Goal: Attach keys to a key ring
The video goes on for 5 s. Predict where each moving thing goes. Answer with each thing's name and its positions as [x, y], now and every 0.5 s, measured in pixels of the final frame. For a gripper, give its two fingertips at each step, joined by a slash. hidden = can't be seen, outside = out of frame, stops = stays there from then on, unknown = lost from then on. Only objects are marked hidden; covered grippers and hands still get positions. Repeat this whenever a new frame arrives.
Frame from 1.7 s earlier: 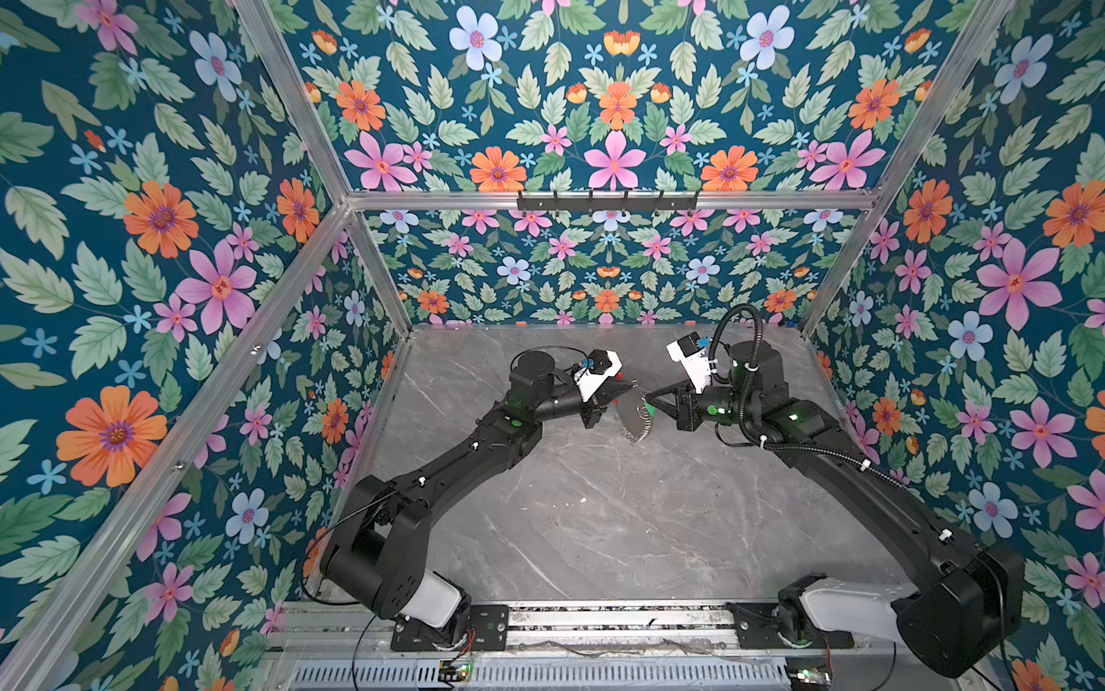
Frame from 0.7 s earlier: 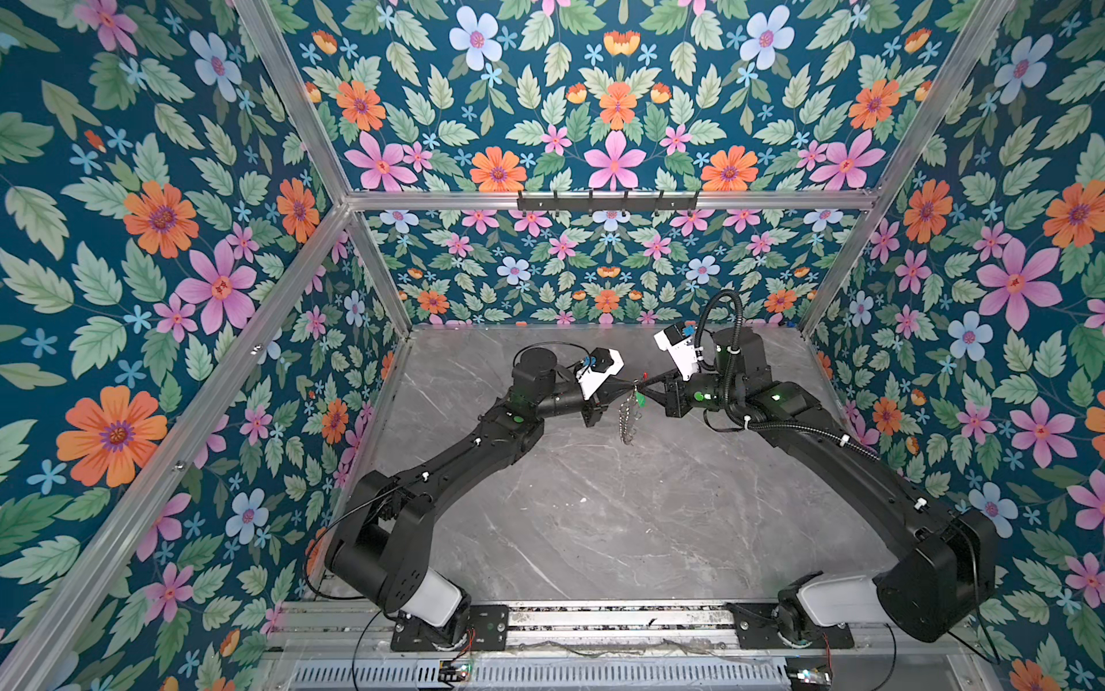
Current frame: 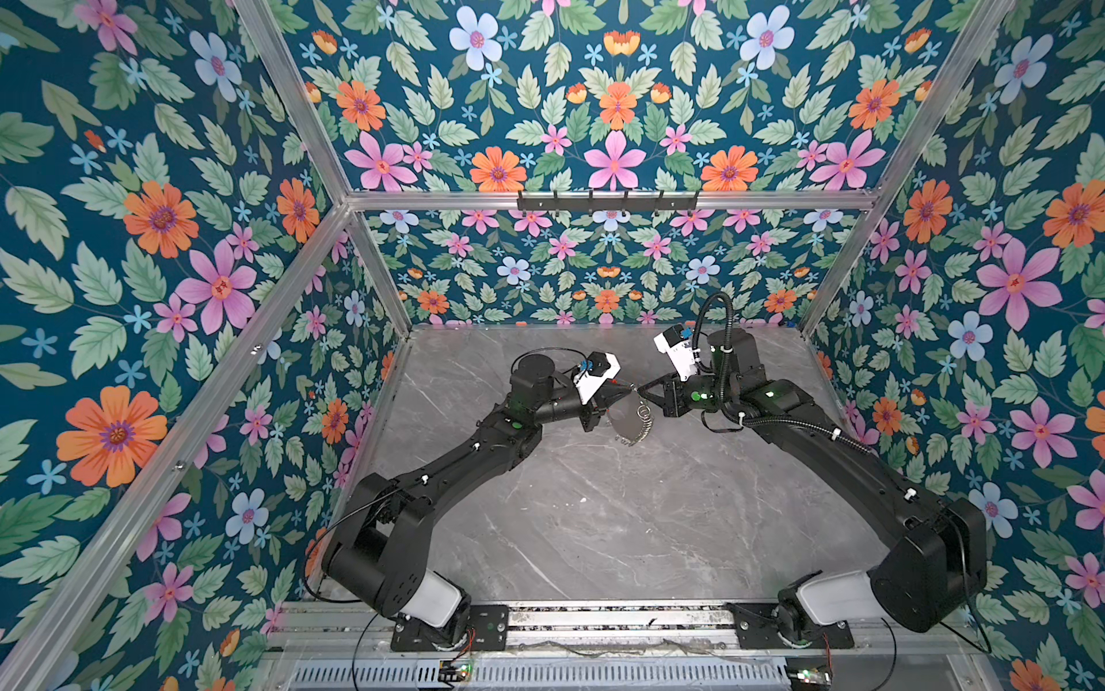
metal key ring holder with red handle: [628, 411] [636, 406] [641, 401] [642, 397] [645, 386] [645, 387] [631, 408] stops
green-headed key: hidden hidden hidden [654, 384] [650, 380] [649, 383] [639, 400] stops
robot's left gripper: [632, 391]/[632, 391] [639, 379]/[639, 379] [643, 368]/[643, 369] [645, 364]/[645, 364] [646, 360]/[646, 361] [642, 360]/[645, 365] [630, 360]/[635, 374] [628, 368]/[630, 383] [634, 371]/[636, 385] [635, 379]/[636, 387] [636, 386]/[636, 386]
robot's right gripper: [640, 391]/[640, 391] [648, 392]/[654, 390] [662, 375]/[669, 373] [653, 367]/[658, 364] [652, 365]/[653, 364] [654, 368]/[655, 367] [642, 387]/[643, 387] stops

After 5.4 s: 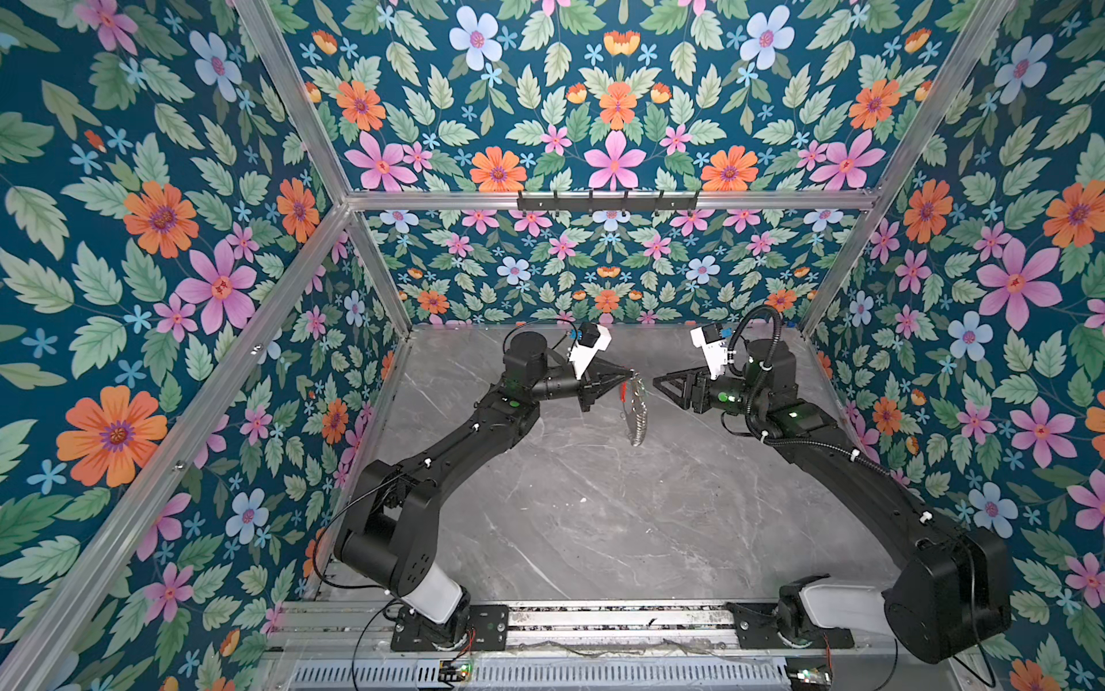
metal key ring holder with red handle: [634, 406] [625, 392] [628, 380] [637, 382] [635, 382] [622, 378] [625, 369] [644, 384] [623, 378] [623, 381] [639, 390]
green-headed key: [637, 384] hidden hidden [637, 363] hidden [632, 361] hidden [651, 373] hidden [638, 374] [646, 382]
robot's left gripper: [632, 374]/[632, 375] [632, 358]/[632, 358] [634, 352]/[634, 352] [636, 348]/[636, 348] [636, 347]/[636, 347] [636, 345]/[636, 346] [635, 345]/[635, 345] [639, 351]/[639, 351] [642, 354]/[642, 354] [642, 351]/[642, 351] [637, 354]/[643, 368]
robot's right gripper: [653, 381]/[665, 377] [653, 361]/[658, 358] [647, 352]/[650, 350] [646, 351]/[647, 350] [645, 351]/[645, 351] [641, 353]/[641, 353] [632, 354]/[635, 354] [656, 359]/[662, 356] [646, 358]/[650, 356] [644, 356]/[645, 355] [648, 366]/[648, 366]

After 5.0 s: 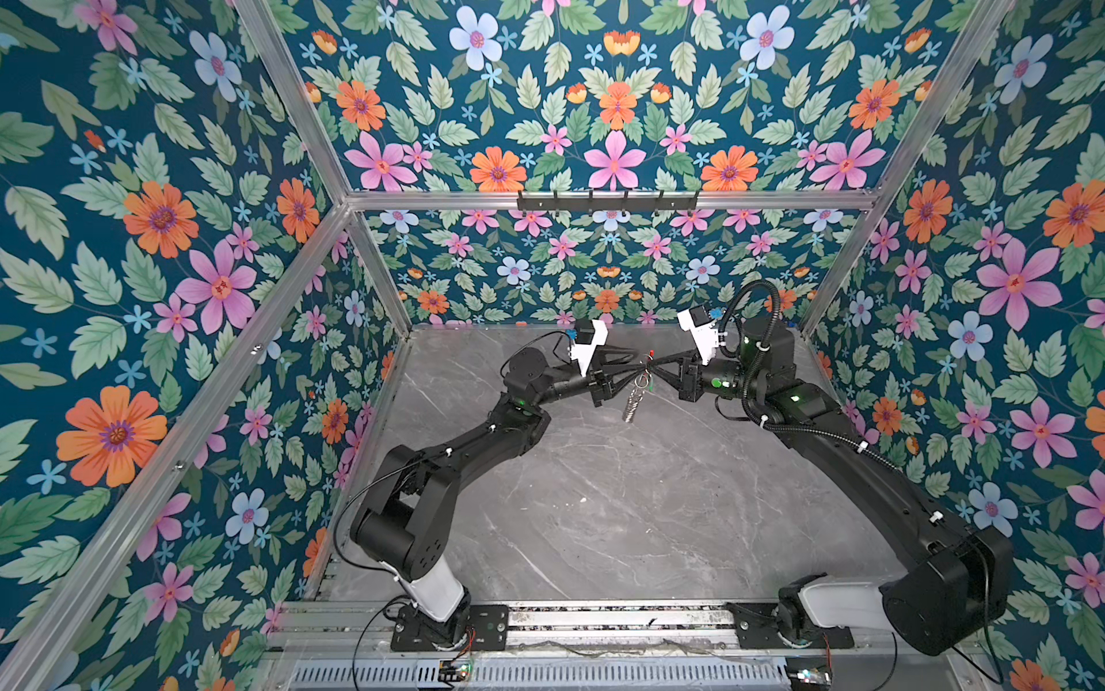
metal key ring holder with red handle: [639, 389] [637, 411] [636, 417] [631, 410] [635, 403] [632, 394] [628, 390] [630, 390] [626, 390] [643, 392] [644, 392]
green-headed key: [646, 380] [642, 403] [645, 410] hidden hidden [639, 378] [642, 380] [642, 387] [639, 388] [649, 380] hidden
robot's left gripper: [638, 353]/[644, 367] [637, 369]/[640, 382] [638, 388]/[638, 389] [629, 386]/[629, 386] [633, 372]/[633, 372] [633, 366]/[633, 366] stops
robot's right gripper: [648, 365]/[649, 364] [639, 388]/[639, 388] [639, 394]/[640, 394] [642, 387]/[652, 381] [649, 370]/[655, 367] [646, 368]/[649, 365] [643, 363]/[644, 363] [643, 369]/[643, 369] [638, 369]/[639, 368] [655, 365]/[661, 361] [643, 361]/[645, 359]

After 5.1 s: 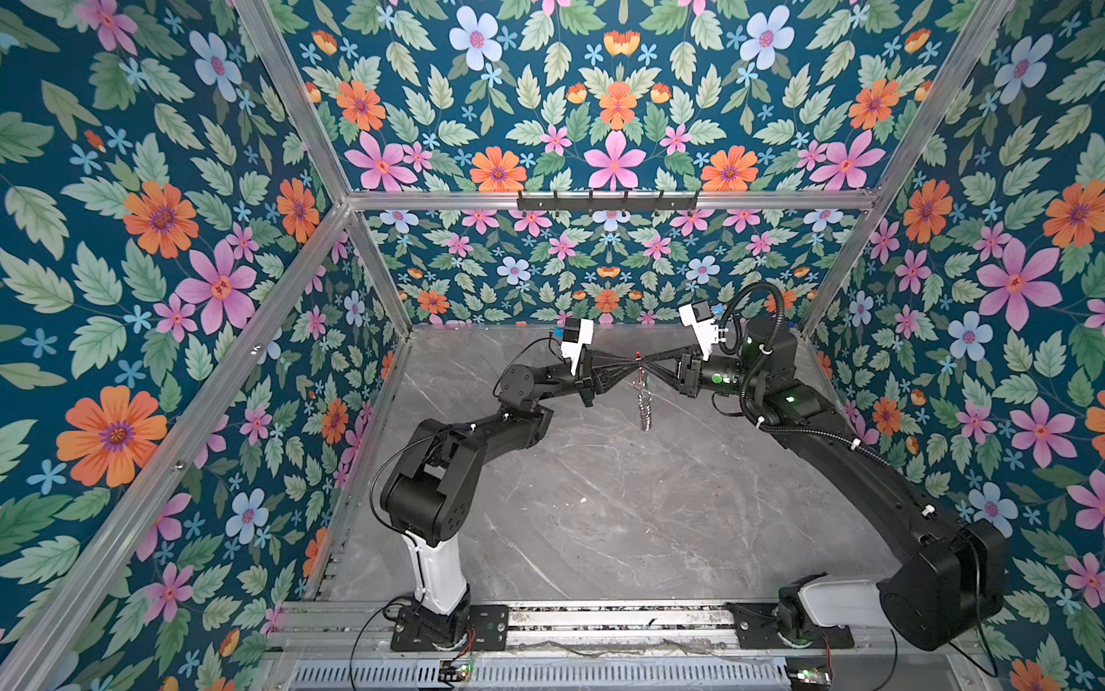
metal key ring holder with red handle: [644, 392] [628, 390] [639, 391] [652, 394] [645, 404] [638, 402] [635, 406] [634, 406] [629, 400] [619, 373] [635, 371]
robot's left gripper: [637, 363]/[637, 363] [637, 362]/[637, 362] [637, 358]/[637, 364] [626, 348]/[631, 361] [629, 364]/[631, 376] [634, 366]/[635, 375] [636, 371]/[636, 375] [635, 378]/[635, 378] [629, 364]/[629, 364] [624, 341]/[624, 341] [628, 335]/[628, 335]
robot's right gripper: [642, 362]/[645, 360] [642, 362]/[642, 362] [646, 364]/[647, 363] [651, 369]/[651, 369] [644, 381]/[645, 380] [638, 380]/[639, 380] [636, 379]/[636, 379] [635, 382]/[636, 381] [638, 384]/[652, 376] [656, 351]/[662, 348] [645, 344]/[646, 342]

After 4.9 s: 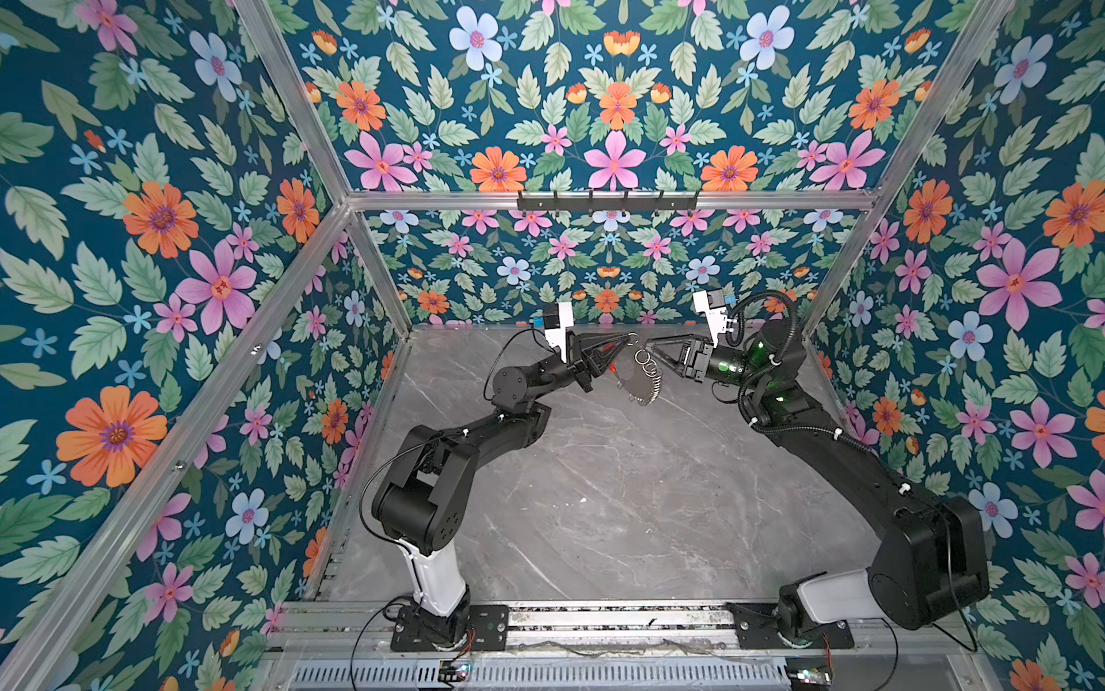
metal key ring holder with red handle: [635, 370] [635, 378] [628, 359] [637, 357] [663, 375] [649, 384] [637, 385] [642, 376] [658, 388] [633, 415] [632, 411]
green-headed key: hidden [639, 354] [635, 363] [640, 361] [660, 369] [660, 368] [654, 370] hidden [657, 385] [647, 403] [644, 402]
robot's left gripper: [627, 336]/[627, 336] [633, 332]/[633, 332] [643, 329]/[643, 330] [648, 334]/[648, 334] [653, 345]/[653, 346] [652, 345]/[652, 345] [652, 343]/[652, 343] [651, 342]/[651, 343] [638, 348]/[643, 363] [634, 375]/[636, 385] [634, 373]/[636, 383]
robot's right gripper: [646, 344]/[648, 342] [644, 343]/[644, 342] [642, 341]/[642, 341] [642, 350]/[643, 348] [664, 358]/[670, 355] [662, 352]/[664, 350] [656, 350]/[657, 348] [656, 350]/[656, 350] [652, 371]/[652, 371] [643, 386]/[644, 386] [642, 390]/[642, 390]

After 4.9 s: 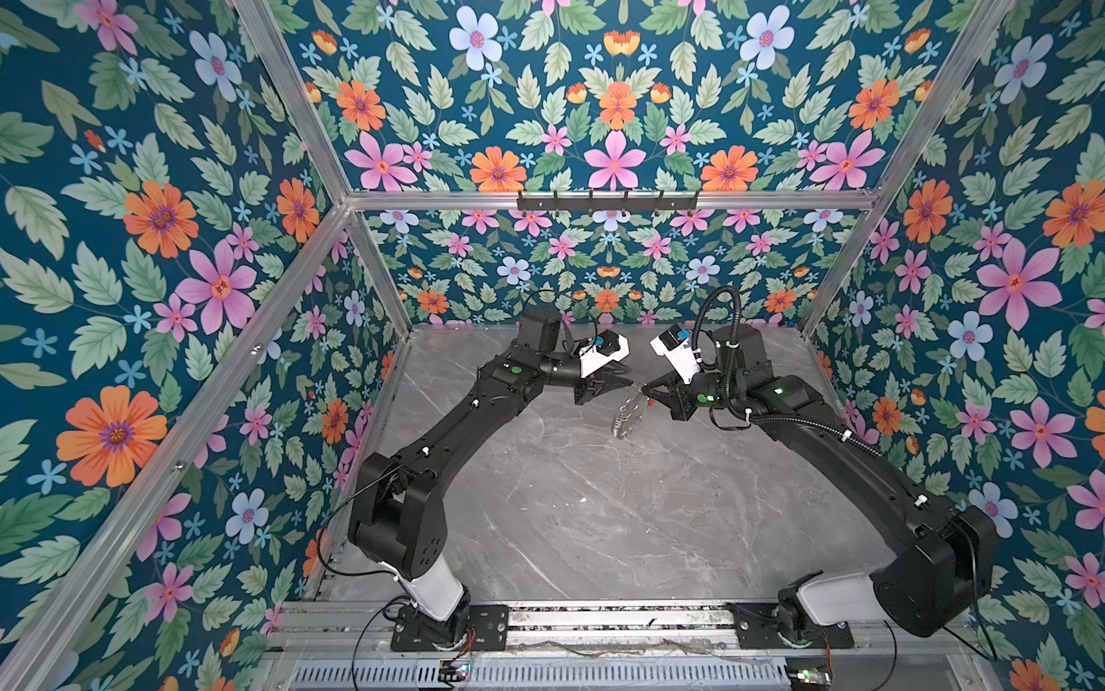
metal key ring holder with red handle: [632, 411] [632, 409] [633, 407] [639, 398] [641, 388] [639, 381] [634, 366] [644, 375] [643, 375] [624, 358] [624, 369]
green-headed key: [644, 403] [642, 400] [640, 403] hidden hidden hidden [649, 366] [659, 369] [666, 371] hidden [644, 368]
robot's left gripper: [632, 373]/[634, 384] [640, 376]/[641, 383] [642, 383]/[642, 384] [642, 367]/[642, 367] [642, 350]/[642, 350] stops
robot's right gripper: [643, 390]/[643, 390] [640, 388]/[640, 388] [639, 387]/[640, 387] [655, 377]/[673, 366] [658, 358]/[664, 353] [646, 359]/[648, 356] [641, 362]/[642, 361] [654, 364]/[655, 363] [656, 365]/[657, 364] [635, 360]/[635, 360] [637, 363]/[638, 363]

